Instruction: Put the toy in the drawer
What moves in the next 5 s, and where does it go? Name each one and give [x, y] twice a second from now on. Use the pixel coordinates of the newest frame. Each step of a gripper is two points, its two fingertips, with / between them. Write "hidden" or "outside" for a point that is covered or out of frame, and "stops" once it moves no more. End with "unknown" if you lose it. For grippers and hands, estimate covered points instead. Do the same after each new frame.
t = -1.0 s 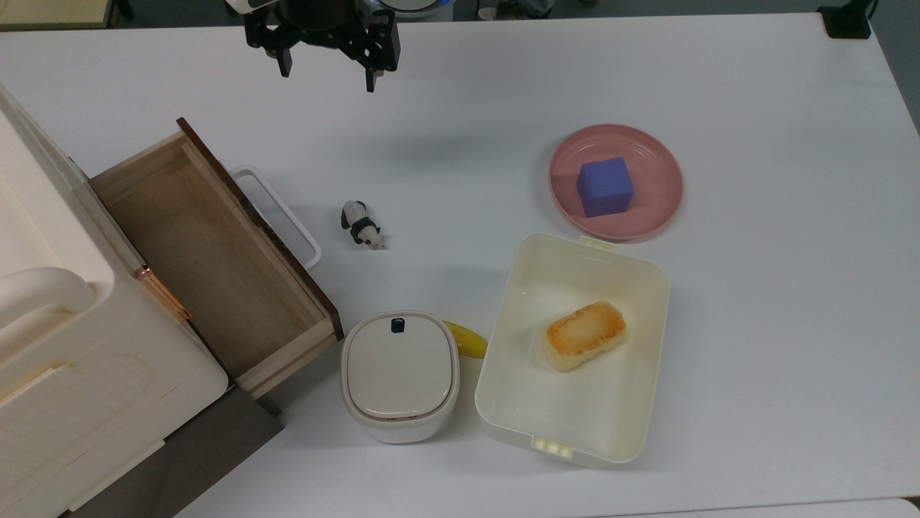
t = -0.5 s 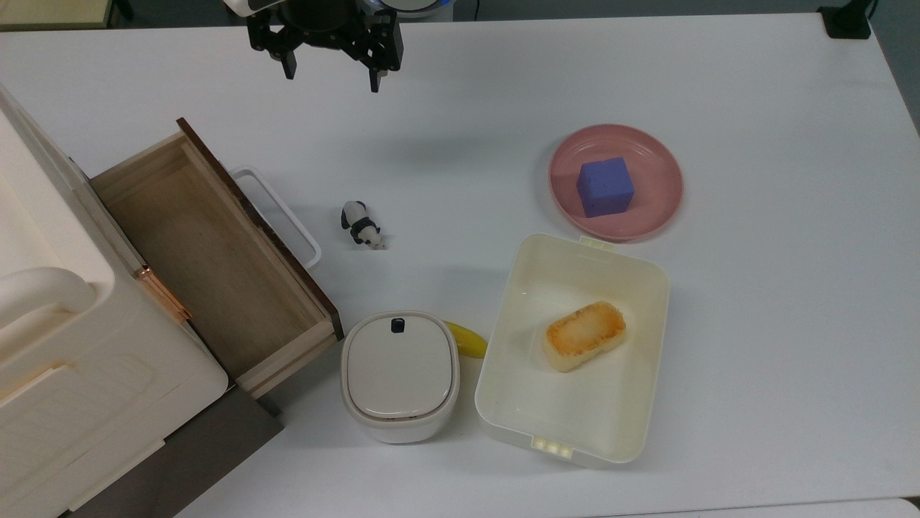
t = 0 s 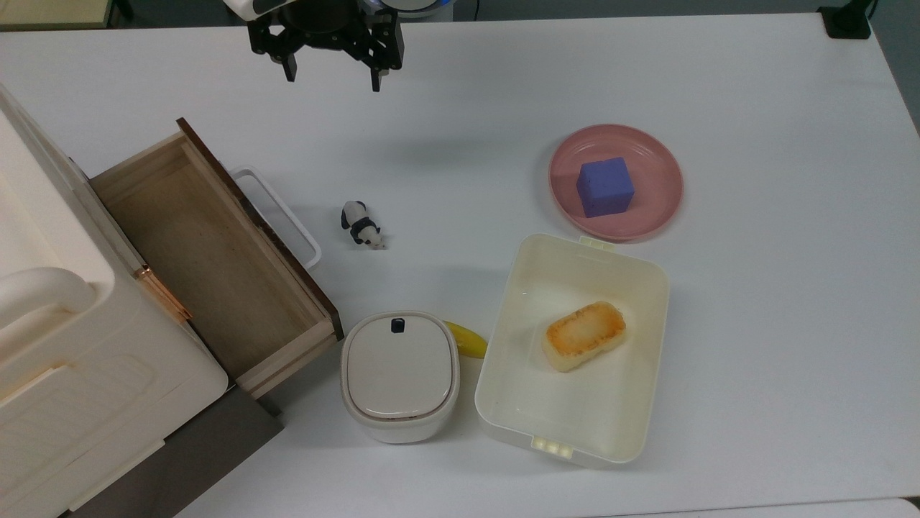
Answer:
black and white panda toy: [362, 226] [362, 226] [362, 226] [362, 226] [366, 225] [369, 213] [318, 149] [155, 193] [180, 245] [184, 253] [184, 253]
gripper: [296, 77]/[373, 85] [309, 101]/[381, 104] [349, 176]/[404, 164] [349, 219]/[392, 207] [346, 227]/[372, 219] [358, 219]/[381, 212] [295, 149]/[326, 141] [131, 192]/[167, 189] [150, 239]/[189, 234] [177, 171]/[263, 183] [295, 80]/[375, 84]

